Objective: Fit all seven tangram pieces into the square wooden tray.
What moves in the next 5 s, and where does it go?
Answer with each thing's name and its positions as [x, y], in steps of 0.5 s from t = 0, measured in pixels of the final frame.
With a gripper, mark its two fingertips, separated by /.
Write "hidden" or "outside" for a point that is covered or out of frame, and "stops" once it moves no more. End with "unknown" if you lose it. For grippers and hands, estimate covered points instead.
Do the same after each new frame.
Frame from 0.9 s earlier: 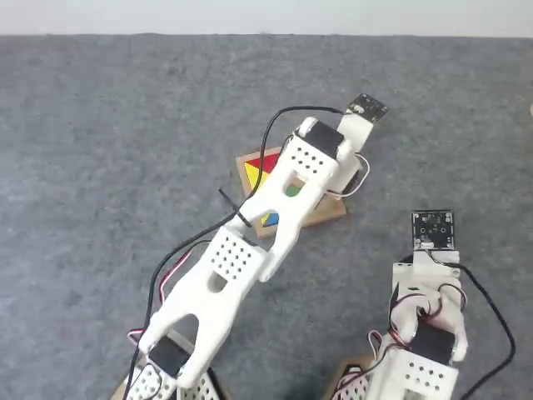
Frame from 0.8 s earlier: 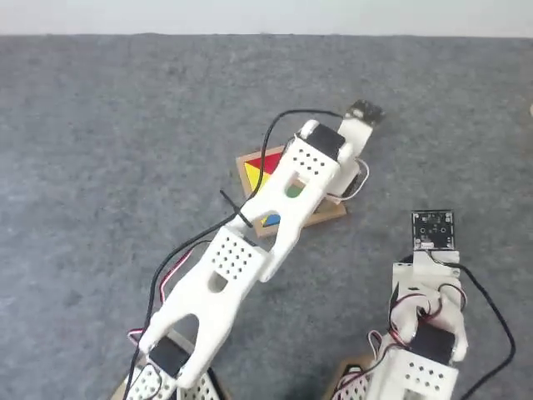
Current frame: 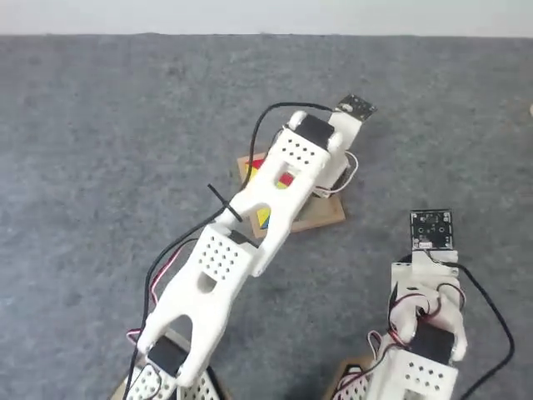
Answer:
purple triangle tangram piece: hidden [311, 194] [315, 199] [320, 205] stops
left gripper: [305, 187]/[323, 197] [306, 185]/[327, 198] [306, 172]/[329, 184] [295, 156]/[316, 166] [272, 156]/[292, 165] [235, 174]/[256, 179] [198, 192]/[219, 193] [171, 204]/[192, 204] [170, 193]/[189, 193] [132, 177]/[152, 173] [137, 191]/[157, 187]
right gripper: [411, 255]/[418, 255] [410, 255]/[417, 255] [410, 255]/[417, 255] [410, 255]/[417, 255] [408, 254]/[415, 254] [397, 250]/[405, 250] [387, 246]/[395, 246] [378, 247]/[386, 247] [376, 263]/[383, 263] stops

